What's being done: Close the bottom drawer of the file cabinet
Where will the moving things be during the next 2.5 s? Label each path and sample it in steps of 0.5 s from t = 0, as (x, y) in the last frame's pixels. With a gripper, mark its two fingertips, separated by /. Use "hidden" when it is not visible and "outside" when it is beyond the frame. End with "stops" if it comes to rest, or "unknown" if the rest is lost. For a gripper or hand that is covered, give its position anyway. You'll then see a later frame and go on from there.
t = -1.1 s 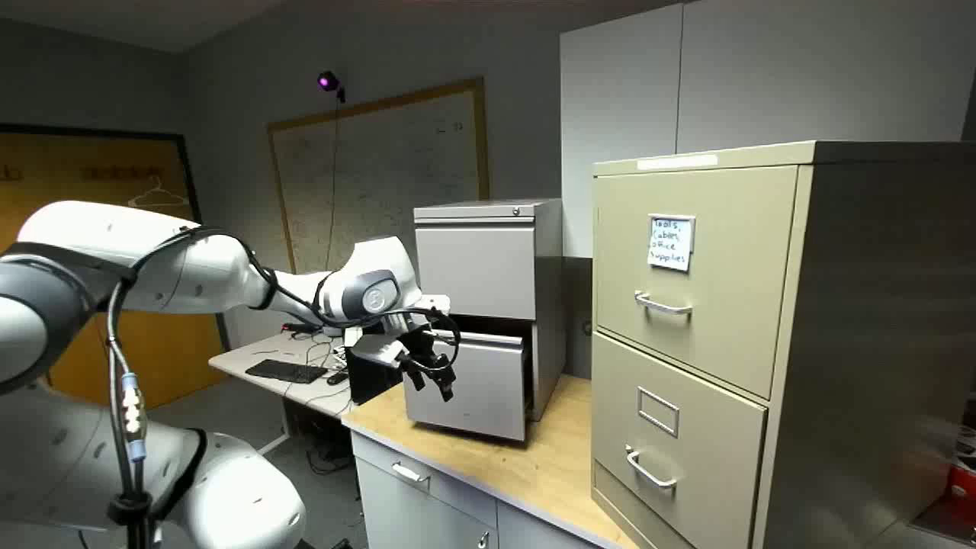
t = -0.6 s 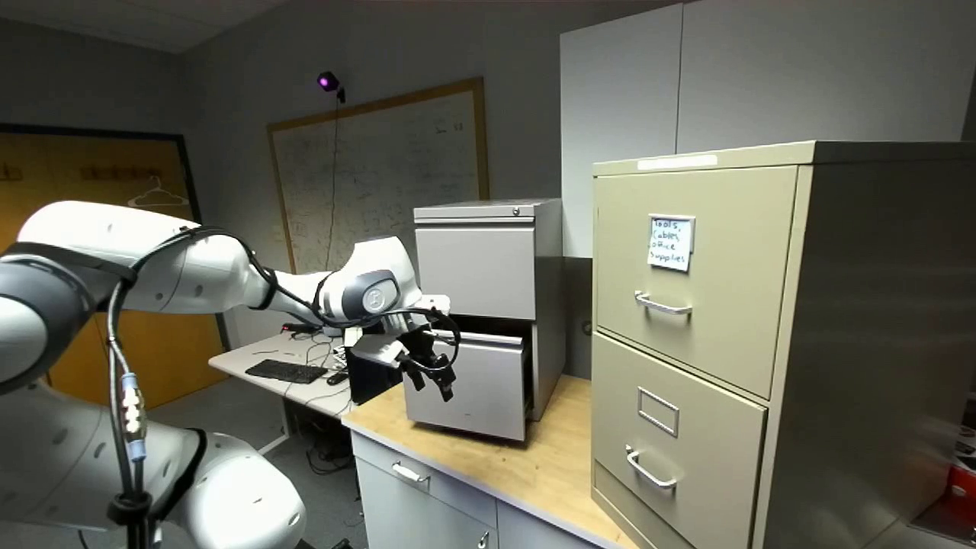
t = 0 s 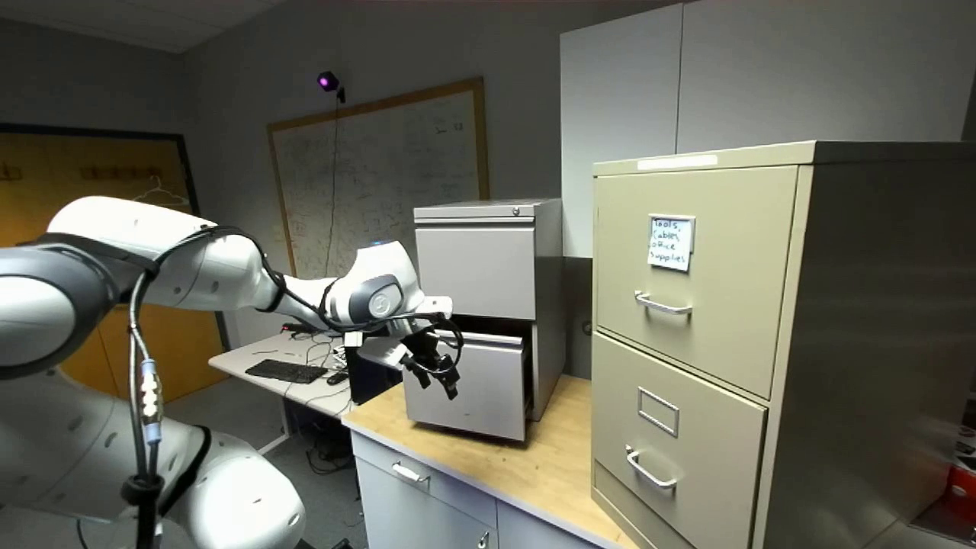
gray file cabinet drawer: (465, 384) (465, 384) (465, 384) (466, 384) (474, 374) (480, 364)
gripper: (454, 396)/(429, 387) (473, 395)/(460, 386) (483, 374)/(483, 373) (481, 369)/(481, 369) (480, 358)/(480, 357) (479, 328)/(478, 328)

